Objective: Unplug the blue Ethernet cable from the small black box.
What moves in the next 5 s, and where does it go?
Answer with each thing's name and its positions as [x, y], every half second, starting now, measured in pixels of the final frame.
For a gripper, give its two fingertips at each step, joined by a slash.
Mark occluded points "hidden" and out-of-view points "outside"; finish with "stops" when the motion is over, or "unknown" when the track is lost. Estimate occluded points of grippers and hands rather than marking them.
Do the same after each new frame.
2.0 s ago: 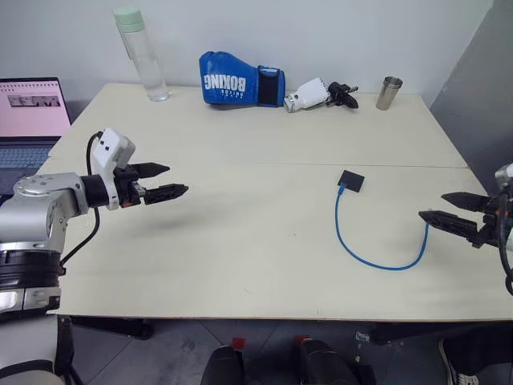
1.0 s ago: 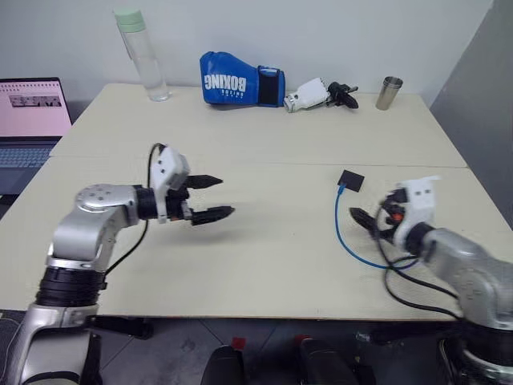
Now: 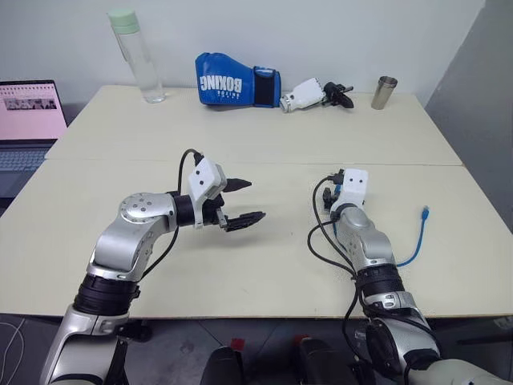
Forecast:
small black box: [349, 181] [344, 178] [326, 168] [292, 168] [286, 169] [286, 169] [288, 167] stops
blue Ethernet cable: [377, 236] [384, 240] [398, 226] [390, 210] [386, 206] stops
left gripper: [252, 184]/[266, 214] [251, 183]/[266, 212] [259, 156]/[274, 179] [279, 154]/[291, 176] [287, 162]/[292, 171] [288, 163]/[291, 168] [290, 162]/[292, 167] stops
right gripper: [347, 191]/[328, 191] [348, 190]/[339, 191] [342, 176]/[339, 179] [313, 170]/[313, 176] [306, 169]/[306, 175] [305, 167]/[305, 177] [305, 164]/[303, 180] [305, 161]/[302, 183] [305, 161]/[302, 177] [305, 169]/[303, 174] [308, 168]/[306, 179]

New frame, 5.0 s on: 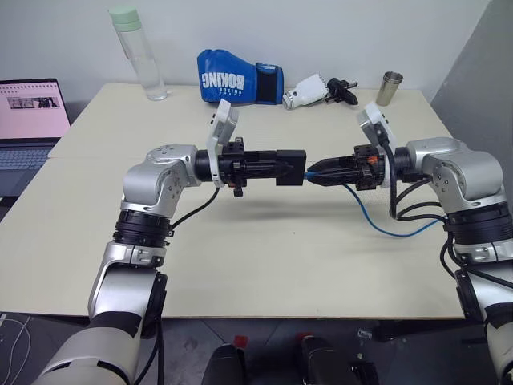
small black box: [291, 168] [291, 167] [291, 166] [291, 166] [291, 166] [291, 166] [293, 167] [285, 172] [287, 174] [285, 170] [268, 151]
blue Ethernet cable: [384, 206] [384, 206] [384, 205] [384, 205] [384, 205] [384, 205] [385, 206] [397, 208] [406, 230] stops
left gripper: [293, 163]/[294, 168] [293, 162]/[294, 167] [293, 161]/[294, 166] [293, 161]/[294, 166] [293, 161]/[294, 166] [293, 161]/[294, 166] [294, 162]/[296, 167] [287, 167]/[289, 172] [288, 170]/[289, 175] [287, 165]/[289, 171] [270, 146]/[273, 151]
right gripper: [308, 168]/[306, 179] [309, 169]/[308, 181] [310, 171]/[306, 179] [311, 170]/[307, 183] [309, 170]/[305, 181] [309, 170]/[305, 178] [310, 171]/[306, 179] [345, 168]/[341, 173] [373, 188]/[366, 193] [371, 185]/[354, 196] [360, 165]/[347, 187]

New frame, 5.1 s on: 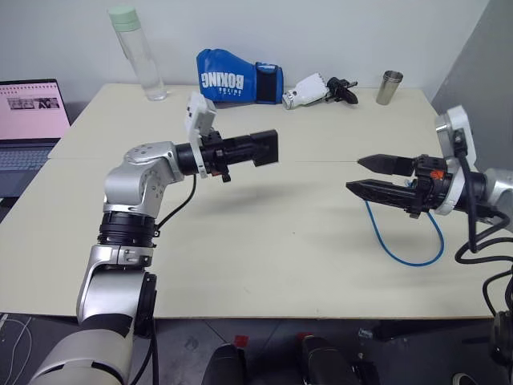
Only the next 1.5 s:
small black box: [265, 148] [218, 149] [201, 173] [201, 176]
left gripper: [266, 142]/[269, 148] [219, 145]/[224, 150] [196, 171]/[209, 176] [188, 177]/[214, 184]
right gripper: [358, 161]/[345, 185] [328, 166]/[315, 197] [315, 176]/[302, 209] [316, 176]/[303, 209]

